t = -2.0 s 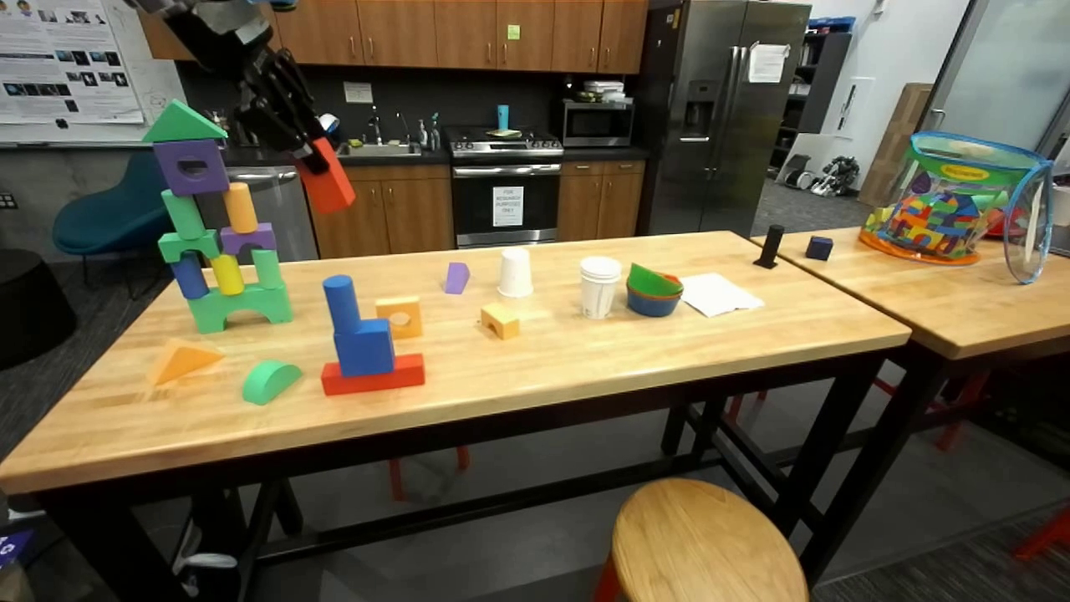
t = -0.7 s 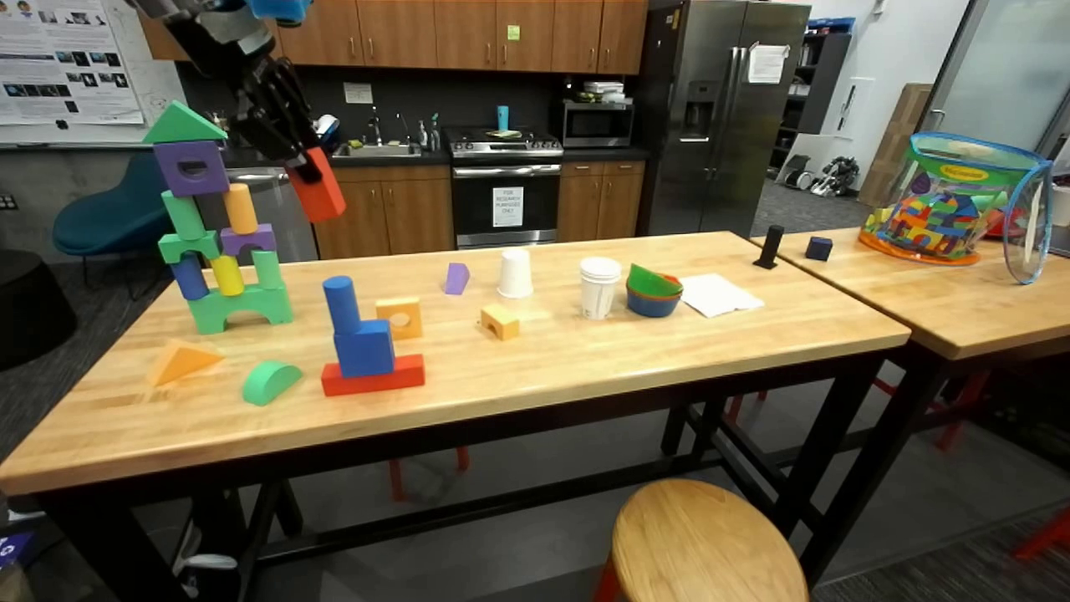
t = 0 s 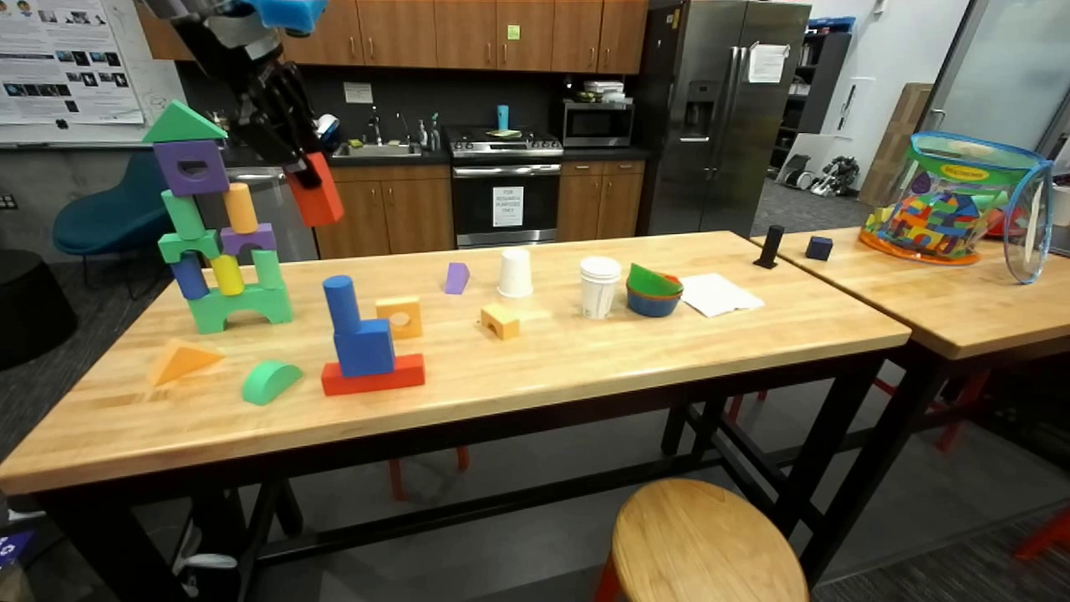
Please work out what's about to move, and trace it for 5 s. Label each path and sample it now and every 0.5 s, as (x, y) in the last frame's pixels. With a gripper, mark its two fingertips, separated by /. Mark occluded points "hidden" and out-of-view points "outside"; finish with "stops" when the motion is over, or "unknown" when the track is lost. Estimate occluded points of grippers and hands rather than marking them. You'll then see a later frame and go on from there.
short red block: (314, 191) (335, 197) (348, 201) (370, 207) (380, 219) (383, 228) (386, 242) (388, 256) (391, 269) (398, 278) (403, 285)
gripper: (323, 167)/(316, 186) (344, 173)/(338, 191) (355, 181)/(351, 198) (377, 185)/(374, 203) (386, 197)/(384, 214) (390, 207)/(388, 224) (393, 222)/(390, 238) (390, 242)/(388, 257) (399, 250)/(396, 265) (408, 257)/(402, 274) (414, 266)/(407, 284)

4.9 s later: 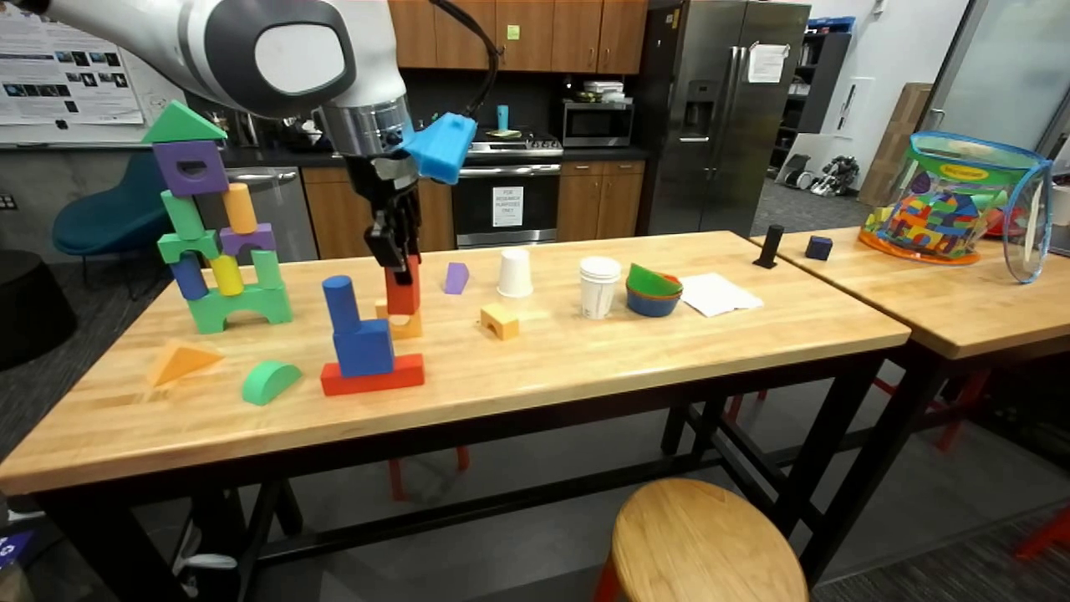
short red block: (403, 284) (405, 288) (403, 287) (398, 283) (397, 283) (395, 284) (391, 285) (384, 288) (378, 293) (375, 303) (372, 313)
gripper: (414, 265)/(406, 282) (417, 271)/(411, 288) (410, 265)/(405, 282) (407, 261)/(402, 278) (407, 264)/(401, 281) (406, 265)/(400, 282) (400, 265)/(394, 282) (392, 269)/(387, 286) (389, 272)/(383, 289) (385, 282)/(379, 299) (382, 293)/(376, 311)

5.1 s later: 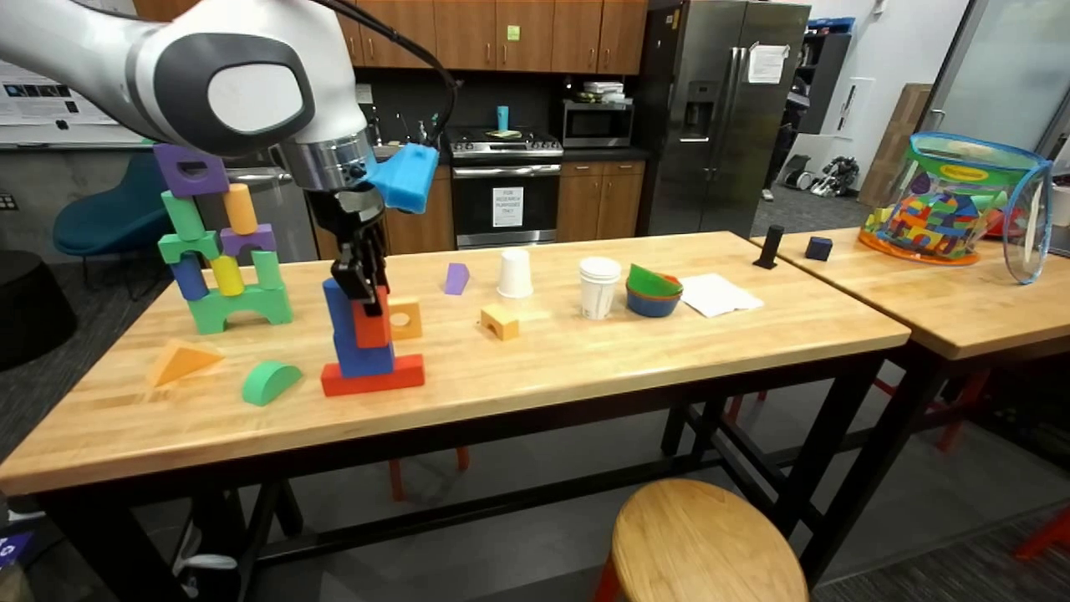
short red block: (371, 316) (369, 310) (361, 320) (351, 327) (331, 295) (332, 273) (339, 260) (339, 261) (337, 264) (345, 255) (359, 239)
gripper: (382, 295)/(376, 313) (384, 287)/(378, 307) (376, 299)/(370, 321) (365, 305)/(358, 328) (342, 270)/(337, 293) (340, 249)/(335, 271) (354, 234)/(348, 255) (348, 237)/(343, 257) (350, 238)/(344, 258) (356, 234)/(351, 254) (369, 216)/(364, 234)

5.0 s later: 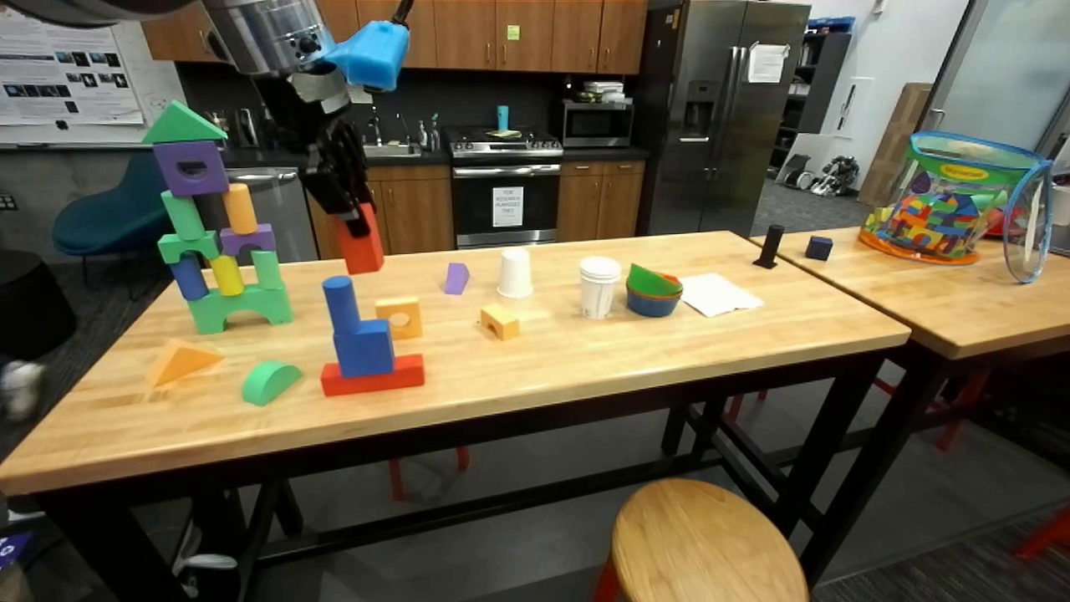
short red block: (359, 239) (357, 228) (368, 216) (382, 213) (396, 219) (398, 230) (398, 241) (399, 251) (399, 261) stops
gripper: (369, 216)/(364, 234) (364, 208)/(359, 223) (380, 191)/(373, 206) (390, 192)/(383, 206) (406, 198)/(399, 212) (407, 210)/(400, 224) (411, 226)/(404, 241) (412, 240)/(404, 254) stops

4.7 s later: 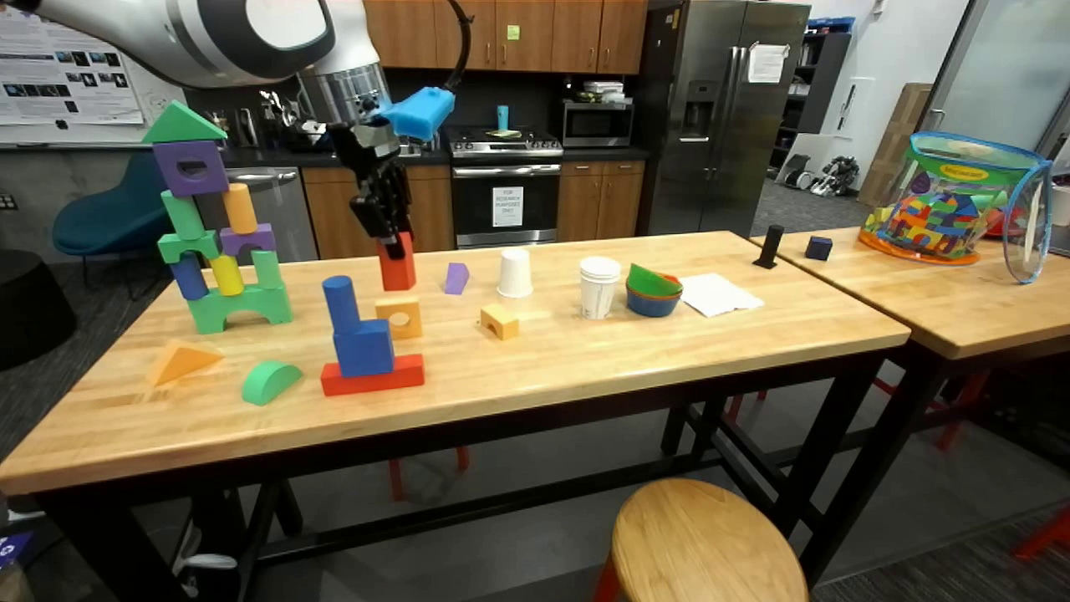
short red block: (396, 261) (393, 259) (390, 258) (391, 268) (388, 277) (388, 279) (388, 281) (387, 282) stops
gripper: (407, 243)/(399, 257) (401, 241)/(395, 255) (398, 238)/(394, 253) (399, 249)/(395, 264) (398, 259)/(393, 274) (398, 261)/(393, 276) (397, 263)/(393, 278) (395, 263)/(391, 279) stops

